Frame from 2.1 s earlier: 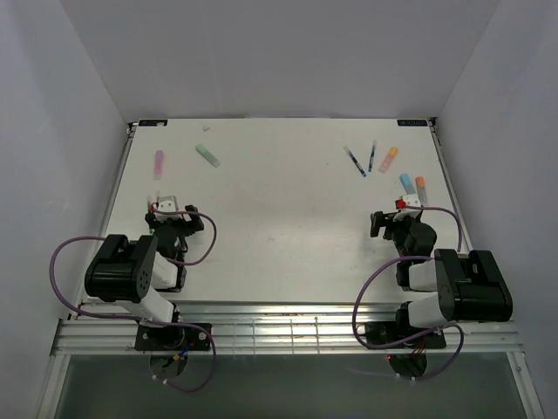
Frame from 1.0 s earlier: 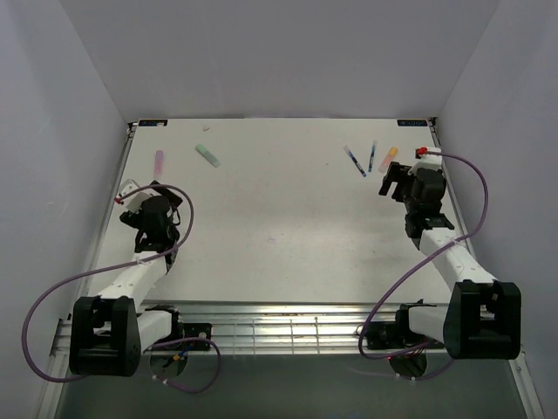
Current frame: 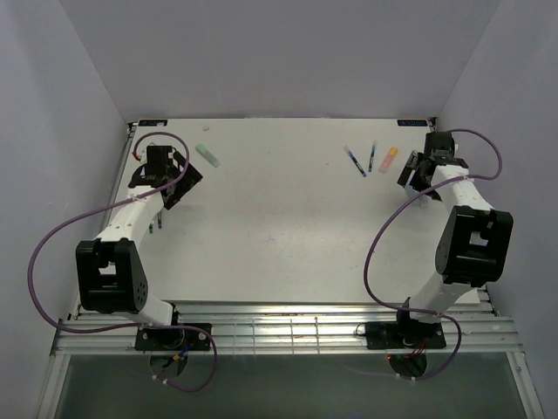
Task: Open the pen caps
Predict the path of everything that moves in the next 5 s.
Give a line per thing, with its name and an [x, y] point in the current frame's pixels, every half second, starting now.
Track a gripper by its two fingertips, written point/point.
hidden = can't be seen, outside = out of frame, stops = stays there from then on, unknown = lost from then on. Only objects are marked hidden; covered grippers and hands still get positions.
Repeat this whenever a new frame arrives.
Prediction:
blue highlighter: [411, 192] [411, 192] [411, 192] [411, 192] [411, 192] [410, 192] [409, 190] [380, 186] [304, 216] [299, 216] [295, 213]
blue highlighter cap: [405, 180] [405, 180] [405, 180] [405, 180] hidden hidden hidden [377, 176] [294, 200] [289, 199] [285, 196]
robot's left gripper: [178, 198]/[197, 180] [187, 186]/[205, 169] [189, 179]/[206, 163] [191, 177]/[208, 163] [193, 176]/[210, 161] [194, 175]/[211, 160] [194, 175]/[211, 160] [204, 171]/[219, 158] [253, 191]/[264, 180] [275, 196]/[282, 189] [273, 195]/[283, 185]
robot's right gripper: [406, 187]/[432, 197] [398, 188]/[425, 196] [393, 189]/[416, 196] [393, 181]/[416, 188] [392, 183]/[415, 189] [392, 190]/[414, 196] [405, 194]/[411, 196] [376, 194]/[381, 195] [300, 219]/[302, 220] [289, 209]/[289, 211] [291, 212]/[291, 214]

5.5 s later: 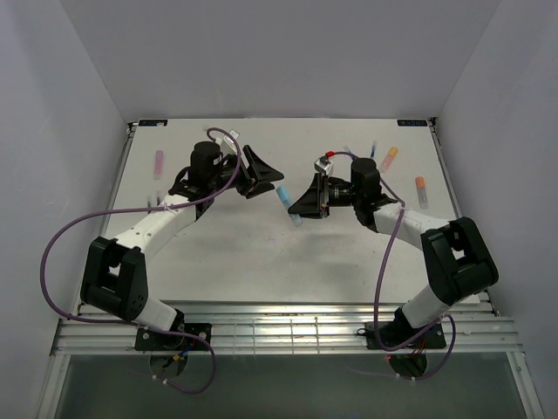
blue highlighter: [291, 210] [289, 208] [287, 205] [285, 203] [285, 203] [287, 206] [289, 220] [296, 218] [303, 215] [299, 207] [284, 207]
blue highlighter cap: [282, 192] [280, 191] [279, 190] [277, 189] [278, 189] [282, 193] [279, 194] [261, 199] [242, 205] [234, 213] [245, 213]
robot's left gripper: [275, 186]/[283, 176] [273, 191]/[282, 181] [277, 189]/[286, 179] [279, 190]/[285, 183] [279, 190]/[283, 186] [280, 191]/[285, 187] [281, 196]/[285, 192] [248, 166]/[252, 162] [238, 206]/[242, 200] [234, 217]/[238, 211] [243, 218]/[246, 212]
robot's right gripper: [288, 210]/[289, 212] [285, 200]/[286, 202] [283, 203]/[285, 205] [281, 204]/[283, 206] [281, 204]/[283, 206] [283, 210]/[285, 211] [285, 218]/[287, 219] [282, 240]/[284, 241] [299, 221]/[302, 220] [302, 212]/[305, 209] [285, 214]/[287, 211]

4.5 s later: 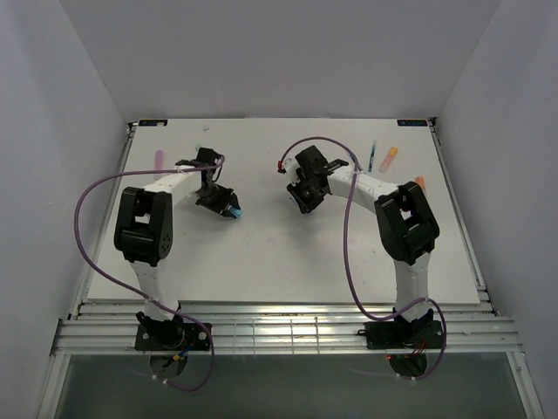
blue highlighter: [300, 206] [285, 207] hidden hidden hidden hidden hidden hidden [287, 201] stops
blue highlighter cap: [235, 212] [243, 214] [248, 210] [247, 206] [246, 201] [245, 197] stops
robot's left gripper: [235, 216]/[238, 210] [242, 219]/[245, 213] [248, 212]/[251, 206] [247, 211]/[249, 205] [246, 207]/[247, 200] [245, 200]/[246, 194] [244, 201]/[247, 188] [243, 203]/[246, 186] [239, 208]/[245, 190] [237, 209]/[245, 192] [235, 189]/[245, 174]
robot's right gripper: [303, 211]/[305, 209] [287, 215]/[289, 213] [283, 221]/[285, 218] [295, 222]/[295, 219] [290, 202]/[290, 199] [290, 198]/[291, 195] [290, 199]/[290, 193] [289, 202]/[291, 186] [288, 196]/[296, 171] [332, 167]/[357, 161] [388, 174]/[416, 175]

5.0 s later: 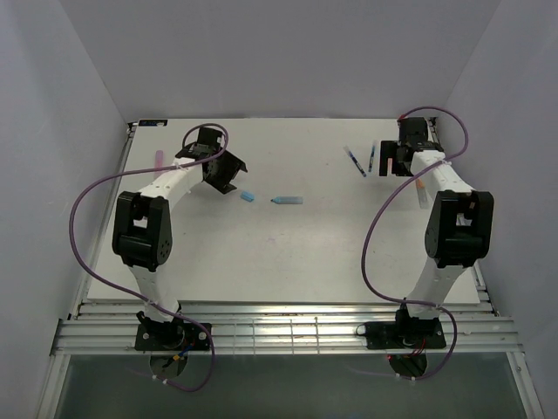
dark blue pen: [356, 162] [356, 162] [356, 162] [356, 162] [357, 162] [325, 172] [291, 187] [279, 192] [277, 192] stops
clear pen cap: [347, 150] [347, 150] hidden hidden [349, 150] [316, 160] [279, 174] [267, 179] stops
robot's left gripper: [235, 187]/[245, 172] [236, 187]/[246, 173] [237, 187]/[247, 173] [239, 186]/[249, 172] [239, 186]/[249, 172] [241, 184]/[251, 169] [257, 175]/[266, 161] [261, 180]/[270, 168] [269, 180]/[272, 175] [267, 179]/[270, 176] [267, 179]/[268, 177]
robot's right gripper: [387, 174]/[416, 175] [352, 152]/[365, 148] [347, 158]/[359, 155] [352, 160]/[362, 158] [355, 164]/[360, 163] [332, 168]/[333, 168] [285, 192]/[285, 192] [279, 191]/[279, 191] [275, 190]/[276, 190] [274, 191]/[274, 191] [275, 195]/[275, 195]

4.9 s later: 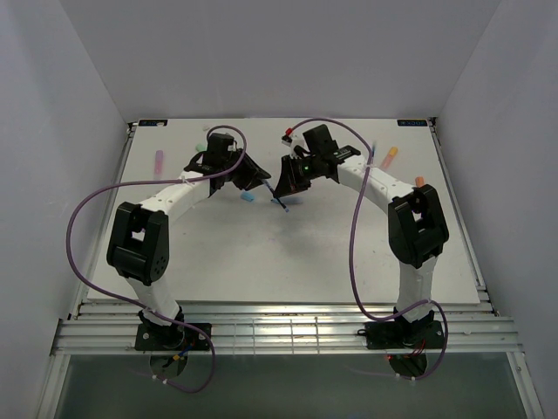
dark blue pen: [276, 196] [276, 195] [276, 194] [283, 200] [294, 213] [300, 210] [292, 212] stops
clear pen cap: [263, 180] [265, 180] [265, 180] [255, 180] [234, 179] [240, 197] [244, 207] [245, 209] stops
robot's left gripper: [266, 180]/[269, 176] [267, 179]/[268, 177] [267, 178]/[268, 177] [257, 172]/[258, 170] [234, 173]/[235, 172] [241, 197]/[242, 195] [242, 209]/[243, 207] [244, 213]/[245, 211] [244, 212]/[246, 210] stops
robot's right gripper: [275, 195]/[276, 195] [270, 192]/[278, 191] [271, 192]/[274, 191] [278, 212]/[279, 212] [288, 213]/[288, 213] [295, 209]/[295, 208] [285, 214]/[286, 213] [282, 212]/[282, 211] [282, 214]/[283, 209] [283, 217]/[285, 209] [283, 201]/[288, 191]

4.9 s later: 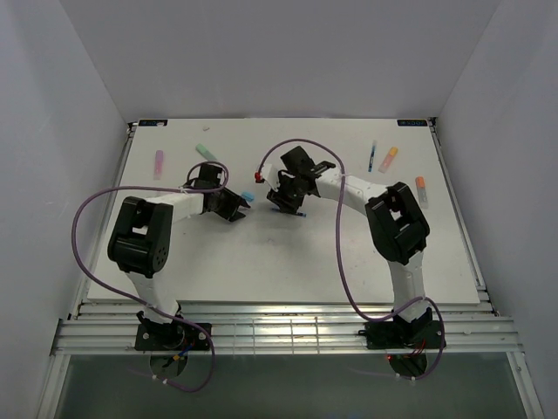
light blue pen: [372, 156] [372, 156] [372, 156] [372, 156] [371, 157] [370, 157] [345, 163] [311, 176] [286, 193] [279, 198] [275, 199]
robot's left gripper: [244, 215]/[248, 207] [242, 211]/[247, 201] [245, 203]/[250, 193] [246, 200]/[252, 190] [246, 199]/[252, 190] [245, 201]/[252, 192] [245, 197]/[253, 189] [247, 190]/[257, 179] [250, 189]/[260, 176] [258, 191]/[268, 179] [262, 189]/[267, 183]
robot's right gripper: [283, 211]/[286, 201] [312, 160]/[334, 149] [359, 142]/[384, 142] [361, 159]/[381, 160] [361, 161]/[375, 163] [367, 163]/[368, 163] [353, 171]/[354, 171] [314, 186]/[315, 186] [290, 202]/[291, 202] [286, 204]/[287, 204] [280, 204]/[281, 204]

